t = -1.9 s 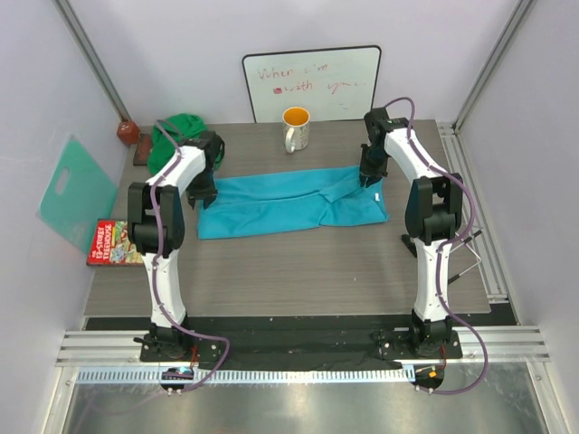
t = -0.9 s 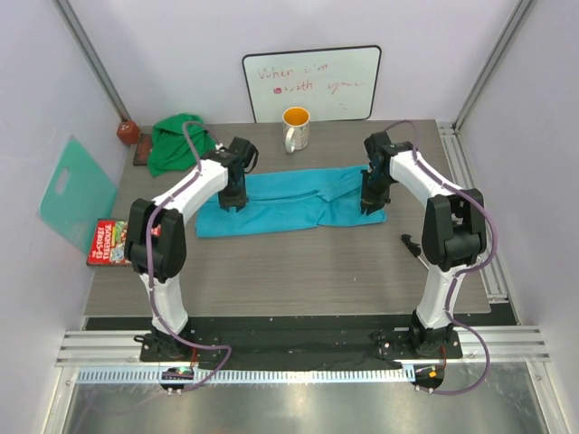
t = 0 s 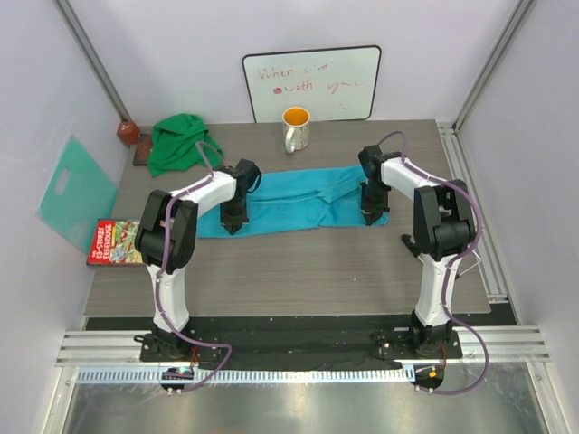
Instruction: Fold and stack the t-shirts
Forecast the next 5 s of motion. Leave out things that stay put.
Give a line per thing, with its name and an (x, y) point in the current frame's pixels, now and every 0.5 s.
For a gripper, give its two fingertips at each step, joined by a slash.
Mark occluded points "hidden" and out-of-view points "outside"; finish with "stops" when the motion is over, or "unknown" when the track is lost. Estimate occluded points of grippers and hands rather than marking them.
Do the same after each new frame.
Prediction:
robot's left gripper: (232, 232)/(232, 232) (229, 233)/(229, 233) (218, 234)/(218, 234) (215, 237)/(221, 236) (219, 233)/(225, 232) (219, 238)/(224, 237) stops
robot's right gripper: (370, 224)/(370, 224) (375, 223)/(375, 223) (379, 222)/(379, 222) (378, 217)/(380, 217) (343, 185)/(345, 185) (334, 200)/(336, 200) (326, 196)/(328, 196) (318, 183)/(321, 183) (320, 162)/(324, 163) (326, 188)/(329, 188) (313, 203)/(315, 203)

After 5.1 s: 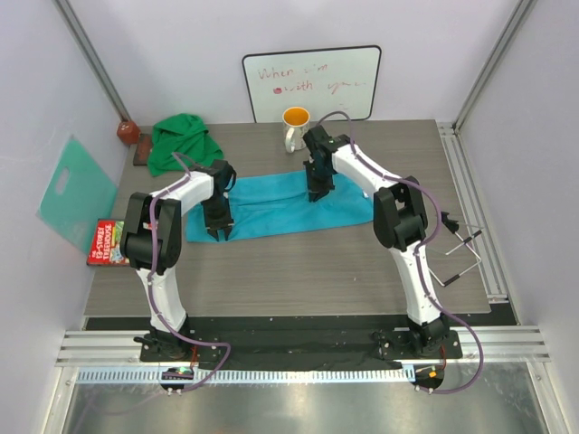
teal t-shirt: (284, 203) (284, 203) (284, 202) (284, 201) (285, 199) (283, 202) (284, 203) (281, 209) (270, 226) (273, 235) (272, 238)
robot's left gripper: (220, 240)/(226, 239) (220, 240)/(226, 239) (215, 228)/(225, 227) (217, 222)/(226, 221) (222, 215)/(231, 213) (228, 208)/(237, 206) (228, 227)/(229, 227) (230, 241)/(230, 241) (251, 269)/(251, 269) (277, 274)/(277, 274) (288, 282)/(288, 282)
robot's right gripper: (312, 200)/(314, 200) (309, 191)/(312, 190) (326, 196)/(332, 196) (328, 211)/(334, 211) (330, 216)/(335, 215) (330, 216)/(335, 215) (333, 215)/(333, 215) (332, 212)/(332, 212) (319, 195)/(319, 195) (311, 190)/(311, 190) (296, 187)/(296, 187)

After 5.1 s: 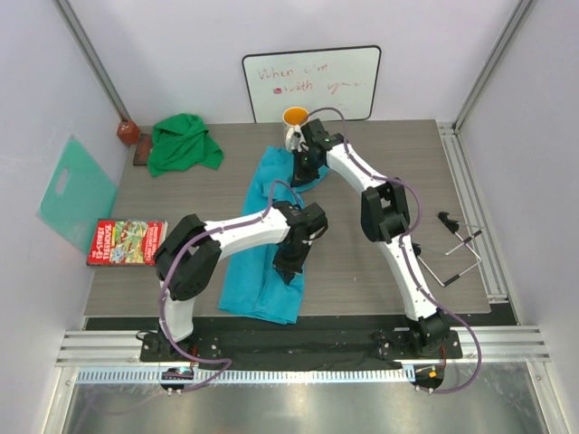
teal t-shirt: (271, 238) (262, 242) (261, 241) (264, 233) (266, 230) (267, 227) (268, 226) (267, 225) (260, 225) stops
robot's left gripper: (289, 283)/(289, 283) (286, 289)/(286, 289) (283, 284)/(283, 284) (284, 261)/(284, 261) (288, 257)/(290, 257) (261, 197)/(267, 196) (270, 183)/(274, 182) (268, 182)/(271, 181) (249, 176)/(251, 176) (253, 170)/(257, 168) (252, 177)/(257, 175)
robot's right gripper: (292, 188)/(292, 188) (275, 189)/(275, 189) (266, 185)/(271, 185) (275, 182)/(282, 183) (280, 167)/(289, 168) (296, 200)/(306, 201) (301, 223)/(311, 225) (293, 245)/(303, 245) stops

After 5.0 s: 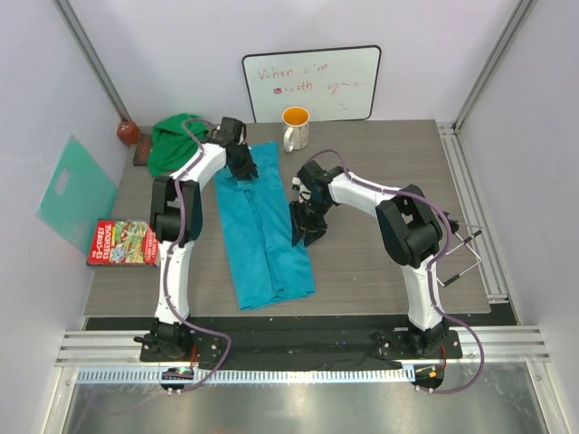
teal t-shirt: (261, 226) (261, 226) (261, 226) (261, 226) (261, 226) (260, 226) (259, 227) (258, 227) (255, 217) (253, 202) (253, 192)
robot's left gripper: (253, 177)/(257, 175) (230, 163)/(239, 158) (223, 237)/(235, 231) (221, 269)/(233, 260) (229, 283)/(240, 273) (239, 286)/(248, 275) (243, 287)/(250, 277) (247, 288)/(247, 287) (236, 261)/(236, 261) (235, 247)/(235, 247) (228, 212)/(228, 212)
robot's right gripper: (293, 245)/(304, 245) (293, 227)/(305, 227) (306, 249)/(320, 249) (309, 267)/(325, 268) (304, 269)/(319, 271) (300, 271)/(313, 276) (293, 282)/(304, 287) (297, 286)/(297, 286) (297, 272)/(297, 272) (280, 228)/(280, 228) (278, 197)/(278, 197)

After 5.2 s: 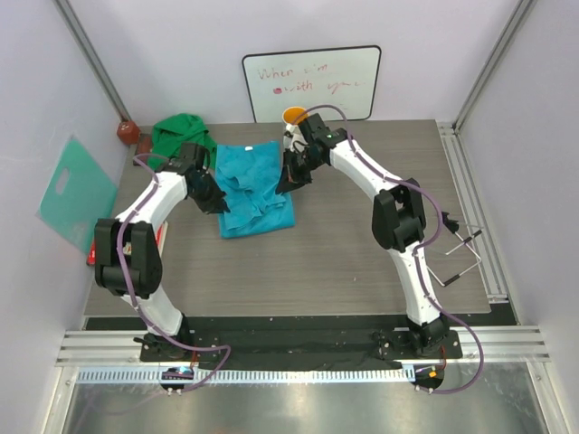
robot's left gripper: (228, 210)/(228, 210) (229, 219)/(229, 219) (224, 216)/(229, 213) (223, 207)/(223, 207) (220, 206)/(220, 206) (224, 207)/(224, 207) (219, 206)/(219, 206) (219, 204)/(219, 204) (216, 193)/(216, 193) (210, 193)/(213, 186) (197, 198)/(202, 192)
robot's right gripper: (277, 194)/(277, 194) (276, 202)/(276, 202) (264, 200)/(270, 203) (261, 197)/(261, 197) (272, 201)/(272, 201) (268, 188)/(268, 188) (271, 186)/(271, 186) (273, 182)/(273, 185) (273, 179)/(274, 184) (276, 182)/(277, 188) (283, 194)/(287, 198)

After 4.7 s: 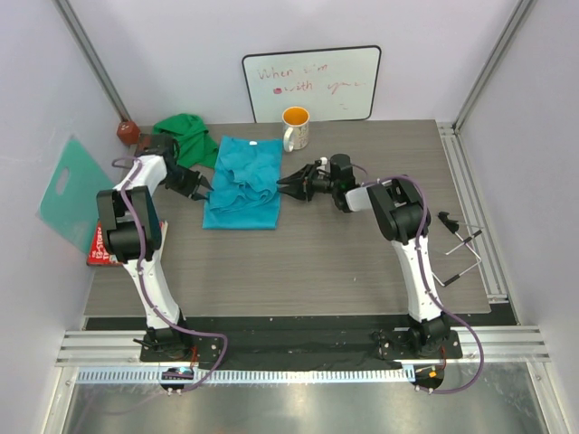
teal t-shirt: (244, 184) (244, 184) (244, 184) (244, 185) (246, 188) (256, 202) (265, 217) (275, 231) stops
robot's left gripper: (208, 197)/(211, 190) (202, 201)/(207, 195) (227, 223)/(233, 219) (227, 223)/(233, 219) (227, 226)/(233, 223) (235, 229)/(241, 227) (242, 253)/(248, 252) (252, 276)/(259, 276) (245, 269)/(254, 269) (250, 259)/(259, 259) (258, 268)/(266, 268)
robot's right gripper: (278, 183)/(279, 190) (286, 196)/(291, 199) (280, 210)/(287, 211) (273, 209)/(279, 210) (262, 212)/(268, 212) (270, 221)/(274, 221) (293, 247)/(294, 247) (322, 278)/(324, 278) (311, 257)/(319, 256) (304, 248)/(315, 247) (286, 249)/(298, 249)

